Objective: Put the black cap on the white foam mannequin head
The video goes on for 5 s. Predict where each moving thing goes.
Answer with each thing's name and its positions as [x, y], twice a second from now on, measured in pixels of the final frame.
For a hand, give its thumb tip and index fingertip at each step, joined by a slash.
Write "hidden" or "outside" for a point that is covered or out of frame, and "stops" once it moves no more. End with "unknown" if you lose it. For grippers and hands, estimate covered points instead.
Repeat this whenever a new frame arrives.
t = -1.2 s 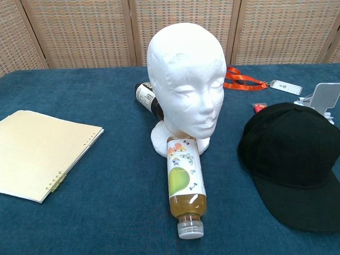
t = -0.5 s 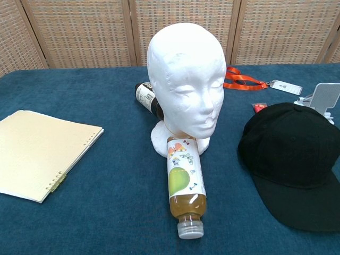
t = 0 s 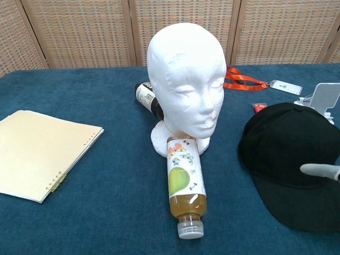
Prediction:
black baseball cap: [294, 164] [294, 164] [294, 164] [288, 154] [276, 118] [269, 99] [266, 92] [271, 69] [270, 26] [240, 6] [212, 6]
right robot hand: [339, 234]/[301, 168] [339, 240]/[280, 192] [327, 234]/[279, 195] [316, 212]/[285, 182] [306, 159]/[287, 136] [297, 125]/[283, 110] [292, 100]/[284, 93] [293, 79]/[290, 71] outside outside outside

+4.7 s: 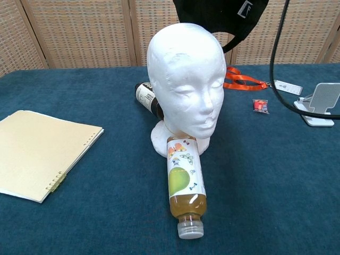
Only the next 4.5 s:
black baseball cap: [223, 1] [204, 9] [184, 20] [179, 28] [190, 36] [192, 43] [194, 50] stops
right robot hand: outside outside outside outside [229, 1]/[228, 0] [236, 28]/[235, 20] [238, 57]/[236, 48] [241, 62]/[240, 53] [247, 68]/[246, 41] [256, 79]/[250, 0]

